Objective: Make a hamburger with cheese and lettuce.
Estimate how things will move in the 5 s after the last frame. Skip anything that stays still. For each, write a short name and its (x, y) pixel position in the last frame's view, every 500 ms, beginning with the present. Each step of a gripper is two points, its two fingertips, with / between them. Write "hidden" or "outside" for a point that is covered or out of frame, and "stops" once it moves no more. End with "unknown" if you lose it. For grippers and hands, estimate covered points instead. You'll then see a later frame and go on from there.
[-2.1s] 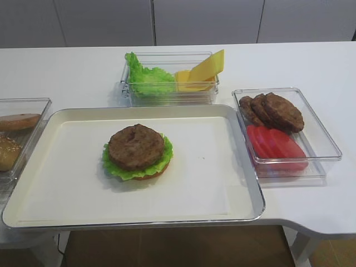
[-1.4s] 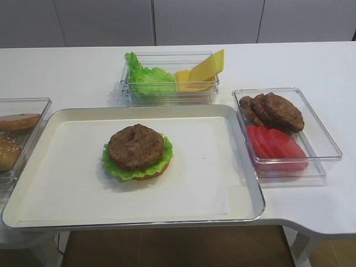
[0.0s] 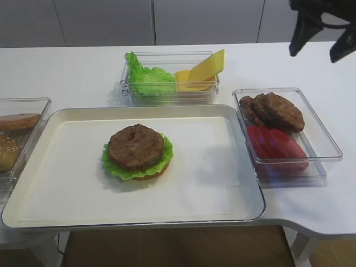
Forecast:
robot's right gripper: (290, 52)/(325, 58) (251, 39)/(278, 46) (224, 39)/(246, 47) (210, 53)/(232, 60) (208, 56)/(228, 64) (210, 57)/(226, 63) (214, 58)/(218, 60) (215, 61)/(217, 61) (215, 52)/(217, 53) (215, 47)/(219, 49) (214, 39)/(227, 44)

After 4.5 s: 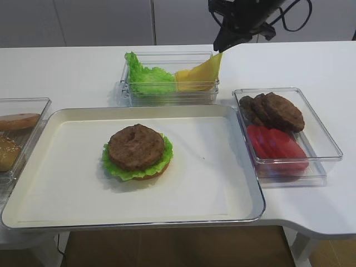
robot's right gripper: (215, 48)/(218, 49) (214, 39)/(227, 44) (213, 50)/(225, 55) (211, 52)/(224, 57) (210, 56)/(222, 61) (211, 57)/(219, 61) (213, 59)/(216, 60) (213, 60)/(215, 61) (212, 57)/(214, 58) (212, 50)/(214, 51) (213, 54)/(215, 55)

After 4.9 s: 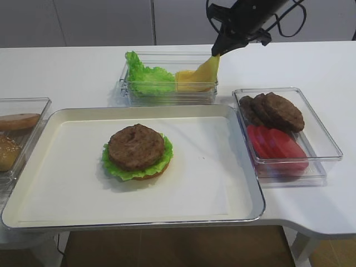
yellow cheese slice: (204, 72) (203, 65) (198, 59) (192, 45) (156, 26) (130, 50) (108, 83) (101, 108) (103, 127) (108, 129) (112, 128)
robot's right gripper: (213, 55)/(215, 55) (213, 38)/(215, 39) (195, 38)/(197, 38) (191, 20)/(193, 21) outside outside (94, 31)/(97, 32) (78, 68)/(82, 68) (82, 94)/(86, 94) (82, 99)/(85, 99) (96, 96)/(99, 96)

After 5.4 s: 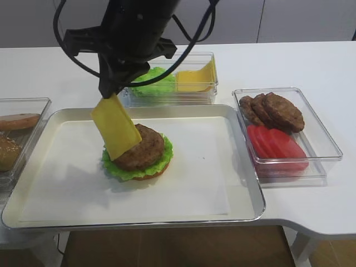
yellow cheese slice: (116, 127) (125, 131) (129, 131) (131, 131) (133, 133) (135, 135) (136, 138) (138, 140) stops
robot's right gripper: (103, 94)/(106, 94) (116, 98)/(119, 98) (126, 99)/(129, 99) (128, 99)/(131, 99) (129, 104)/(132, 104) (130, 108)/(133, 107) (128, 108)/(139, 105) (139, 103)/(162, 96) (152, 76)/(176, 68) (218, 30)/(245, 24) (316, 15)/(349, 9)

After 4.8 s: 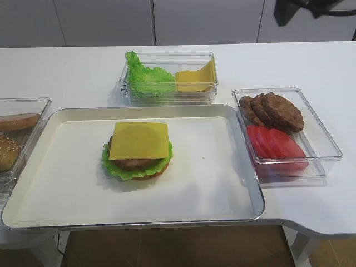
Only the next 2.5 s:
robot's right gripper: (281, 21)/(312, 14) outside outside outside stops

